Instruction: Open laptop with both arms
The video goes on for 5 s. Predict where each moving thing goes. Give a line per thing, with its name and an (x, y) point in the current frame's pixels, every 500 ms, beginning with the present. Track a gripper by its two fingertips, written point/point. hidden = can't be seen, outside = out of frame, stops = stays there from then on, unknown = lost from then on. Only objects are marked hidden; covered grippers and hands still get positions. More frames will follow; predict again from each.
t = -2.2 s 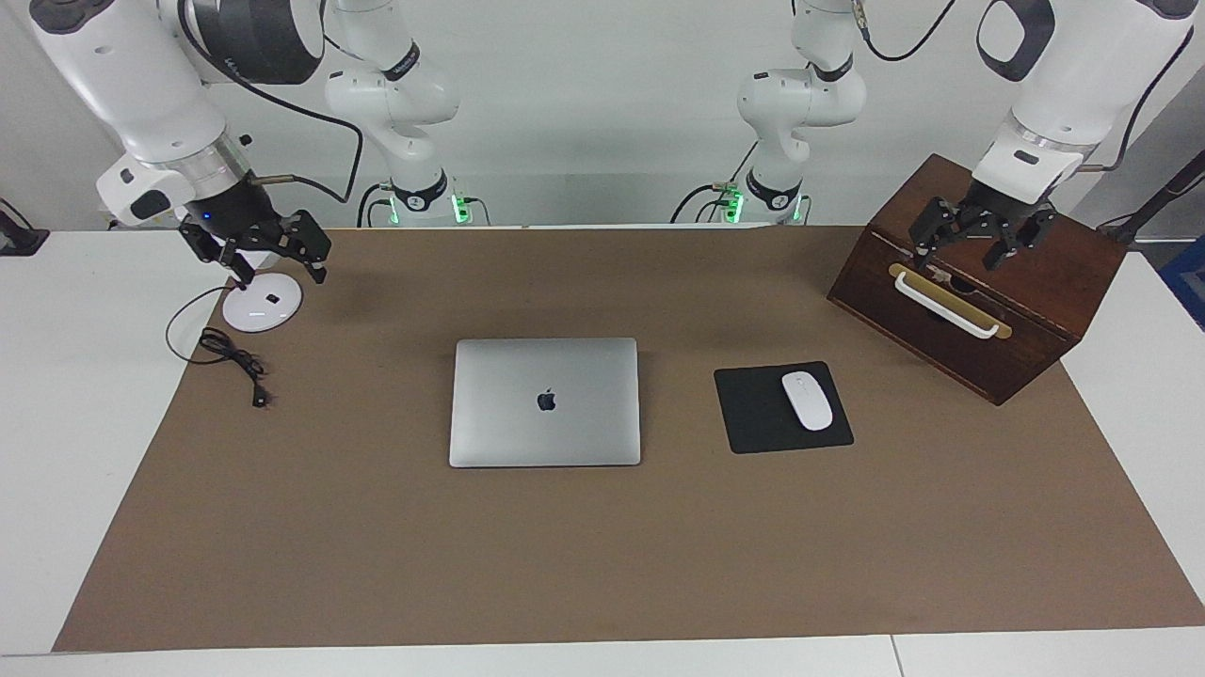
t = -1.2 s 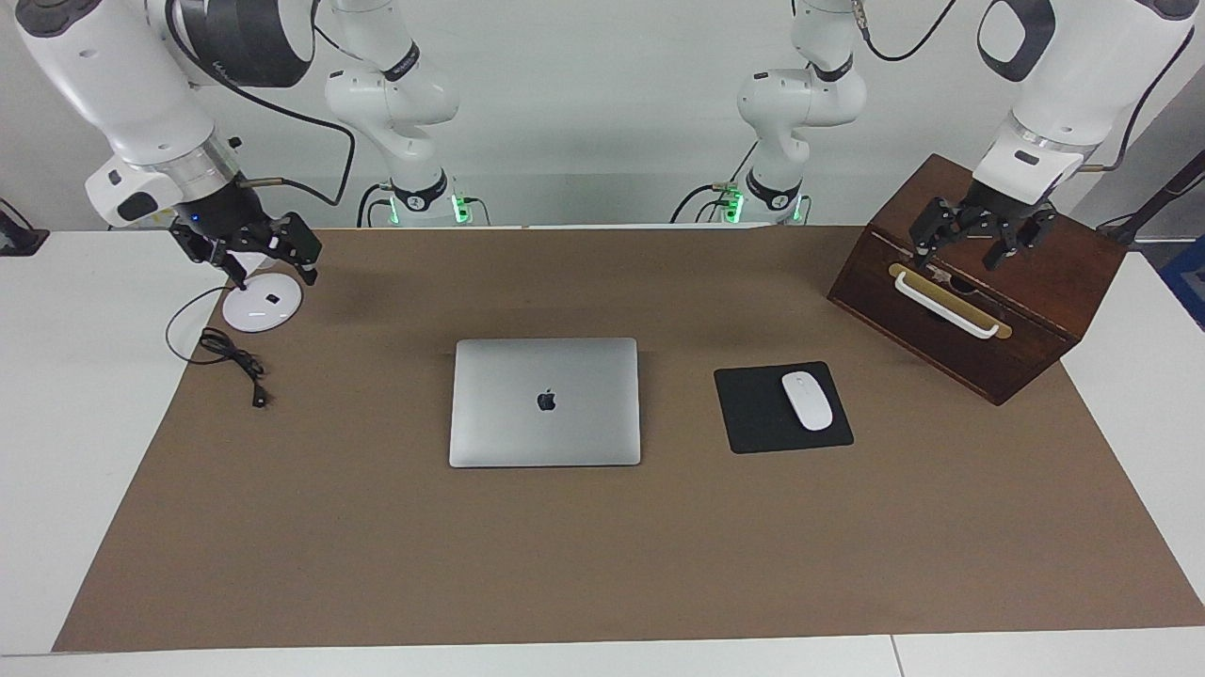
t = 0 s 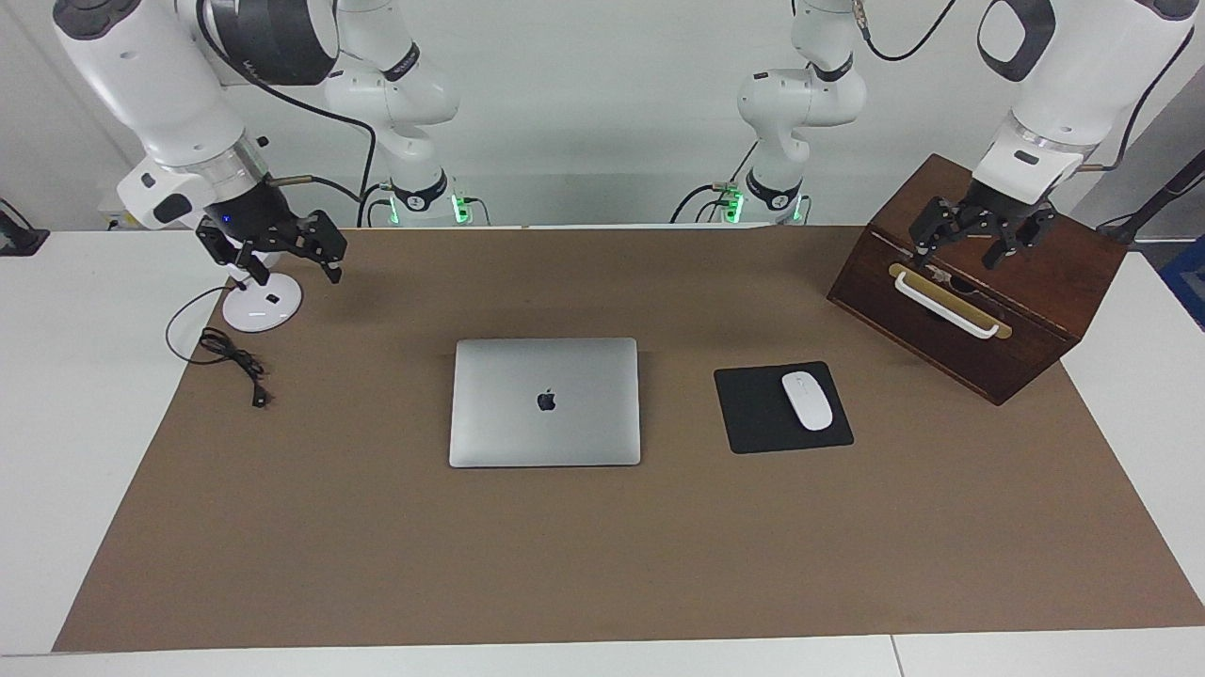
robot's left gripper: (922, 265)/(985, 265) (935, 277)/(956, 277) (947, 292)/(948, 292) (931, 314)/(931, 314) (835, 329)/(835, 329) (761, 317)/(761, 317) (703, 321)/(704, 321) (660, 333)/(661, 333) (643, 341)/(644, 341) (638, 354)/(638, 354) (634, 365)/(634, 365)
robot's right gripper: (270, 280)/(337, 278) (313, 278)/(381, 269) (363, 279)/(427, 267) (418, 278)/(477, 261) (442, 286)/(493, 266) (457, 307)/(501, 286) (470, 315)/(509, 294) (479, 317)/(514, 294) (487, 328)/(521, 305) (493, 341)/(524, 317) (493, 338)/(526, 315)

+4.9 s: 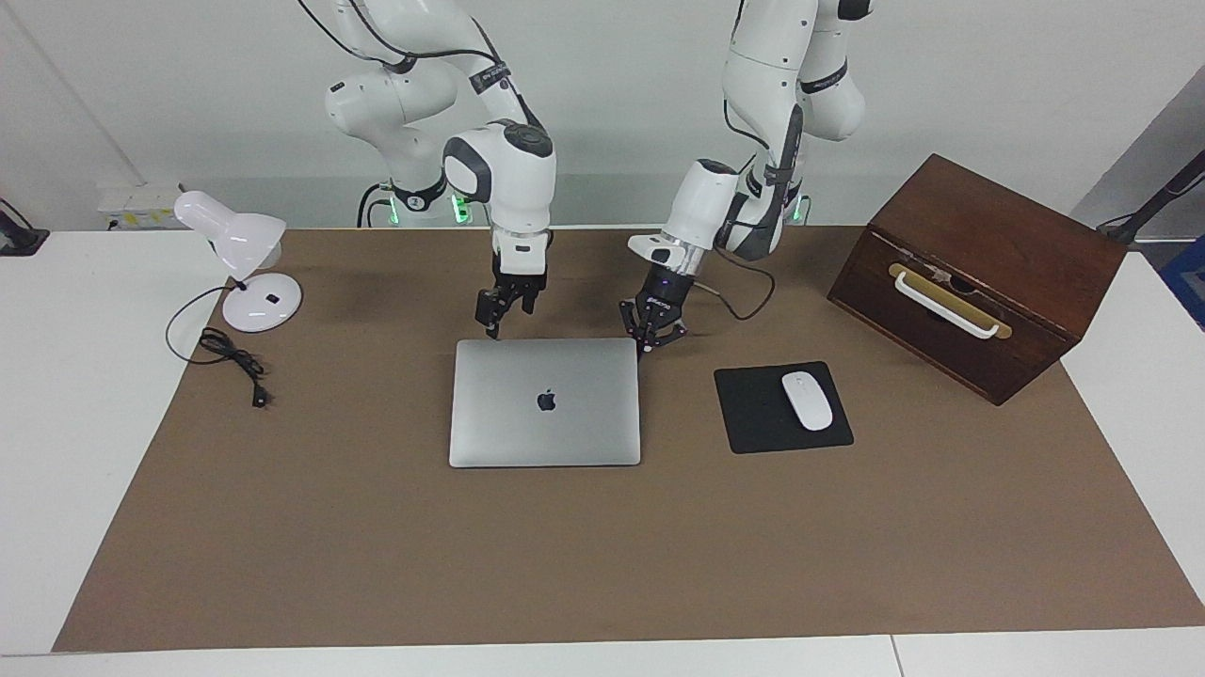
robot's right gripper: (493, 340)/(526, 317) (495, 335)/(526, 314) (493, 342)/(525, 320) (495, 349)/(527, 327) (491, 360)/(525, 338) (489, 369)/(523, 345) (493, 374)/(527, 350) (497, 379)/(529, 354) (489, 385)/(523, 360) (465, 390)/(503, 362) (449, 400)/(491, 372)

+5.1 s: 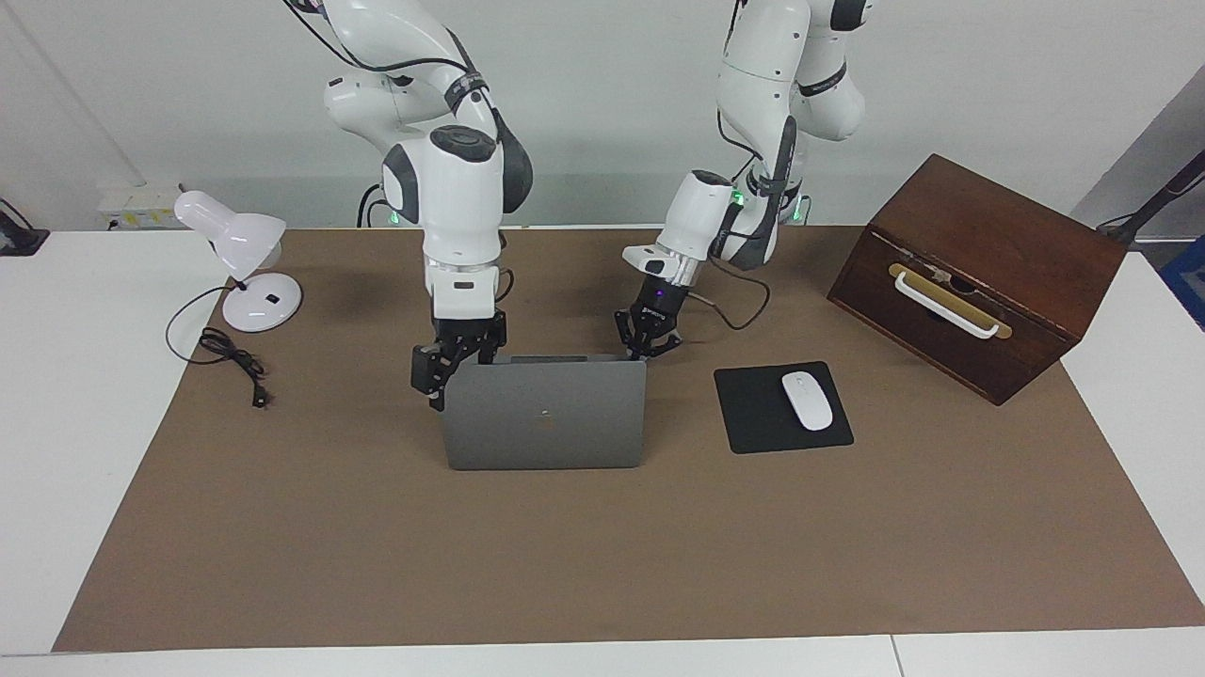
robot's left gripper: (630, 373)/(630, 374) (630, 373)/(630, 374) (630, 373)/(630, 374) (630, 373)/(630, 374) (630, 373)/(630, 374) (630, 373)/(630, 374) (630, 373)/(630, 374) (618, 380)/(619, 380) (624, 386)/(624, 386) (642, 387)/(642, 387) (663, 385)/(664, 385)
robot's right gripper: (443, 404)/(486, 375) (412, 429)/(461, 397) (408, 449)/(459, 416) (402, 462)/(456, 428) (407, 452)/(459, 417) (409, 407)/(462, 372) (378, 366)/(436, 334) (334, 322)/(400, 301) (311, 272)/(380, 259) (297, 271)/(365, 261) (287, 271)/(355, 262)

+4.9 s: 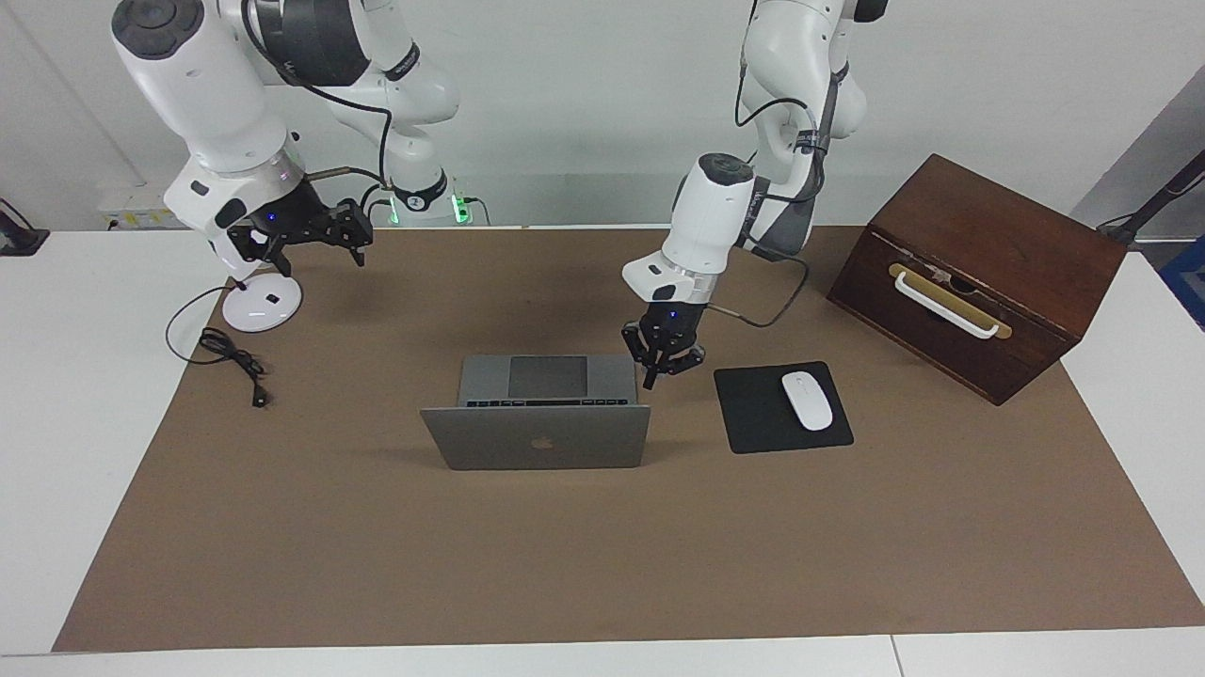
robot's left gripper: (660, 386)/(661, 386) (708, 361)/(709, 361) (784, 313)/(809, 321) (825, 281)/(888, 297) (867, 280)/(931, 290) (914, 262)/(980, 267) (922, 238)/(987, 242) (955, 223)/(1021, 223) (929, 251)/(993, 248) (931, 264)/(993, 260) (922, 270)/(984, 267)
robot's right gripper: (288, 271)/(356, 262) (285, 270)/(353, 262) (277, 268)/(346, 261) (254, 262)/(324, 257) (241, 255)/(311, 251) (264, 257)/(333, 249) stops

